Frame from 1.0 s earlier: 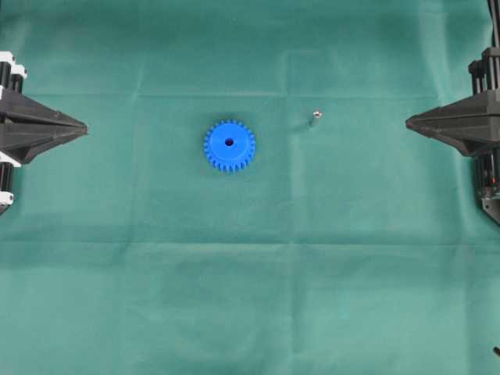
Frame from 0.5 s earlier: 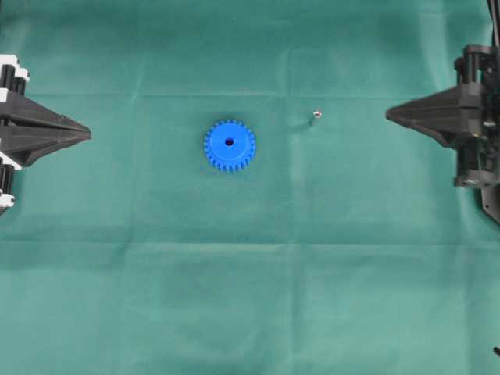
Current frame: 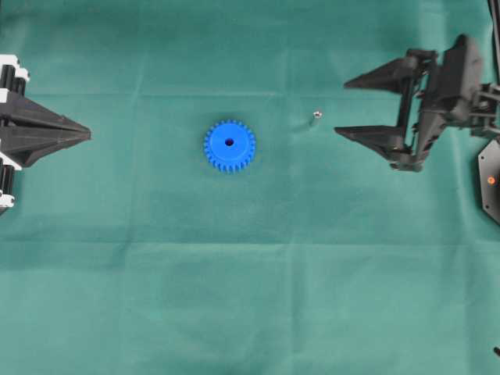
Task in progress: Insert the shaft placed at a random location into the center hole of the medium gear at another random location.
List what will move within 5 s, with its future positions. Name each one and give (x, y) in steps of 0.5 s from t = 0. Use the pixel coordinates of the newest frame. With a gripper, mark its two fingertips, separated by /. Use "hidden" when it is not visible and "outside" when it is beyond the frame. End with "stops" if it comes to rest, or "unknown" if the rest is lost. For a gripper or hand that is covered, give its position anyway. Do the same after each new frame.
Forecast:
small metal shaft: (316, 118) (316, 118) (316, 118) (315, 117) (314, 112) (318, 103) (309, 106) (269, 123) (248, 130) (234, 134) (233, 135)
robot's right gripper: (332, 130)/(341, 81) (312, 133)/(322, 90) (305, 132)/(315, 94) (310, 116)/(311, 110) (308, 111)/(310, 105) (312, 102)/(314, 95) (308, 103)/(309, 97) (262, 122)/(263, 115) (229, 133)/(230, 126) (225, 134)/(226, 127) (227, 138)/(228, 131)

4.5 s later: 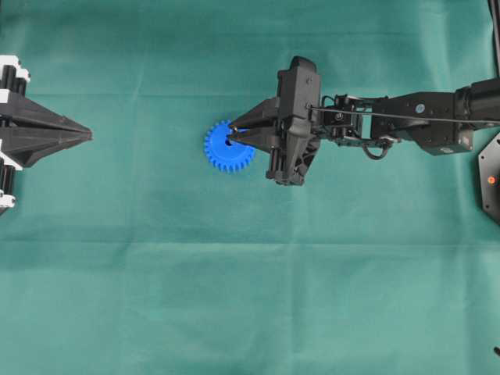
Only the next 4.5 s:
small metal shaft: (234, 134) (233, 135) (232, 135) (230, 135) (228, 134) (226, 133) (224, 131) (226, 135) (228, 138) (228, 141)
robot's right gripper: (225, 134)/(226, 127) (227, 138)/(228, 131) (225, 138)/(226, 131) (224, 134)/(225, 127) (221, 134)/(222, 127) (218, 135)/(219, 128) (216, 131)/(217, 124) (216, 133)/(217, 126) (220, 140)/(221, 134) (222, 146)/(224, 130)

